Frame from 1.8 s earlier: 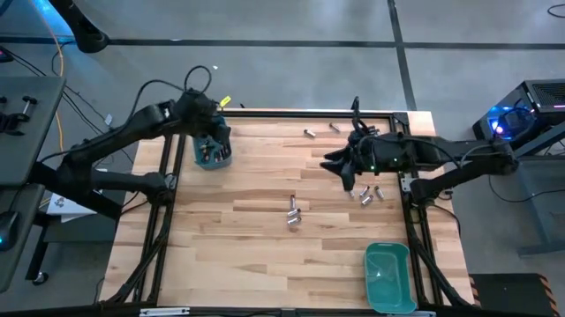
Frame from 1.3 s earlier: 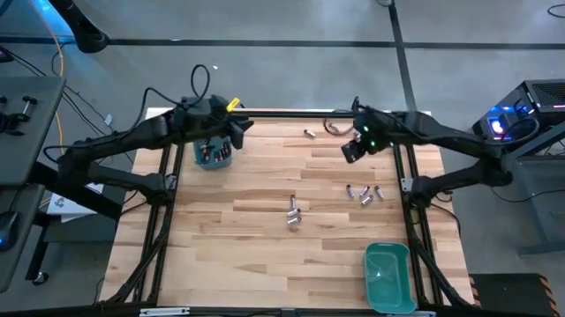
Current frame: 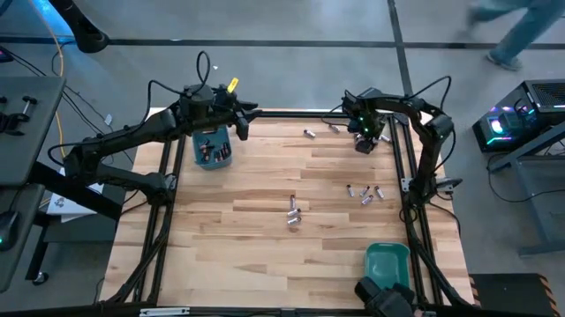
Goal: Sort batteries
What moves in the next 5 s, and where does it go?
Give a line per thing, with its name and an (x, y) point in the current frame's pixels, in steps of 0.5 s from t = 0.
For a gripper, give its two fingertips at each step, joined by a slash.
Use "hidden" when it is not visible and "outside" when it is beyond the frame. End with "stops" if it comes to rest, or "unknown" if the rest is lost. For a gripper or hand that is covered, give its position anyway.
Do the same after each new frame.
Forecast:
green plastic bin: (389, 277) (390, 277) (390, 277) (390, 276) (390, 276) (383, 280) (380, 280) (378, 280) (377, 279) (377, 279) (382, 259)
robot's right gripper: (372, 151)/(377, 141) (369, 150)/(373, 143) (365, 137)/(373, 133) (361, 128)/(369, 127) (354, 139)/(357, 133) (352, 147)/(357, 141) (340, 163)/(346, 157) (332, 217)/(341, 211) (343, 274)/(358, 269) (346, 268)/(351, 267) (355, 249)/(355, 249)

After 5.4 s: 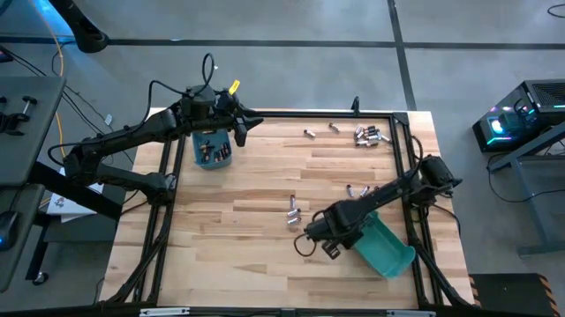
green plastic bin: (380, 244) (352, 230) (363, 246) (373, 248) (377, 249) stops
silver battery: (379, 192) (379, 192) (379, 192) hidden hidden (379, 192) (379, 192) (379, 192) (374, 179) hidden hidden
robot's right gripper: (353, 243)/(353, 243) (331, 221)/(331, 221) (342, 231)/(342, 231) (358, 230)/(358, 230) (355, 231)/(360, 231) (359, 212)/(372, 212) (373, 190)/(383, 189) (376, 189)/(383, 189) (374, 177)/(375, 177) (341, 194)/(342, 194) (369, 242)/(370, 242)

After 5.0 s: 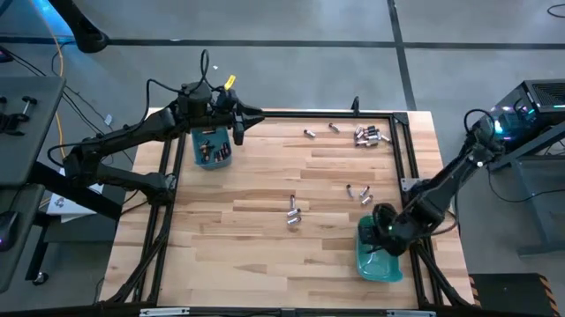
silver battery: (350, 191) (350, 191) (350, 191) (350, 191) (350, 191) (350, 191) (352, 199) (355, 217) (359, 236) hidden hidden
robot's right gripper: (369, 242)/(370, 242) (366, 235)/(367, 236) (363, 236)/(367, 236) (374, 241)/(379, 242) (364, 184)/(370, 185) (349, 180)/(360, 180) (344, 191)/(352, 190) (333, 189)/(334, 189) (334, 220)/(335, 220) (377, 253)/(378, 253) (373, 239)/(374, 239)

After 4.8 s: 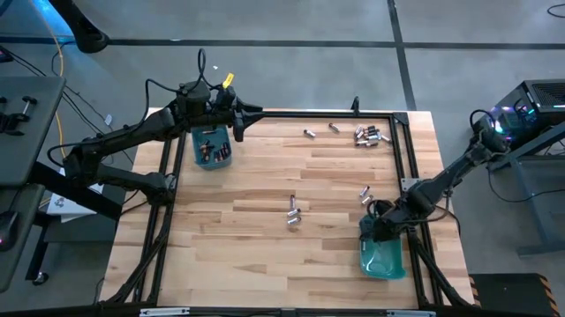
robot's right gripper: (376, 240)/(377, 240) (371, 239)/(374, 239) (372, 249)/(379, 249) (367, 212)/(374, 214) (366, 171)/(376, 172) (359, 175)/(372, 176) (357, 191)/(370, 193) (357, 190)/(364, 191) (342, 176)/(343, 176) (360, 211)/(361, 210) (386, 251)/(387, 251)

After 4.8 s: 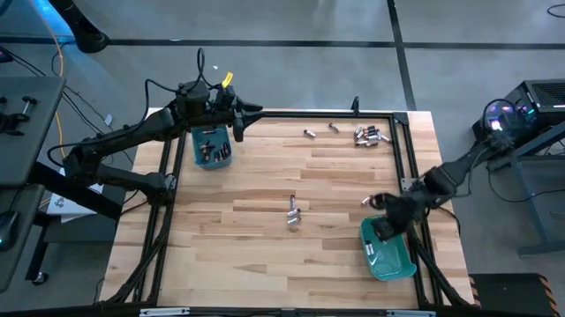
robot's right gripper: (382, 241)/(383, 240) (381, 248)/(382, 248) (379, 247)/(382, 246) (377, 255)/(383, 253) (369, 209)/(375, 210) (364, 200)/(375, 203) (359, 195)/(370, 200) (356, 198)/(362, 200) (353, 182)/(354, 182) (347, 212)/(347, 212) (383, 269)/(383, 269)

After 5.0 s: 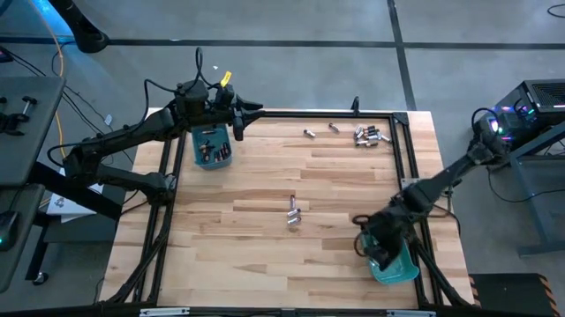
silver battery: (310, 134) (310, 134) (310, 134) (310, 134) (310, 134) hidden (310, 134) hidden (309, 138) (320, 151) hidden
robot's right gripper: (383, 269)/(383, 269) (390, 258)/(390, 257) (386, 253)/(389, 252) (385, 254)/(391, 253) (347, 201)/(352, 199) (317, 146)/(326, 142) (301, 136)/(310, 131) (307, 141)/(314, 136) (306, 141)/(307, 140) (333, 167)/(334, 167) (378, 214)/(379, 213)

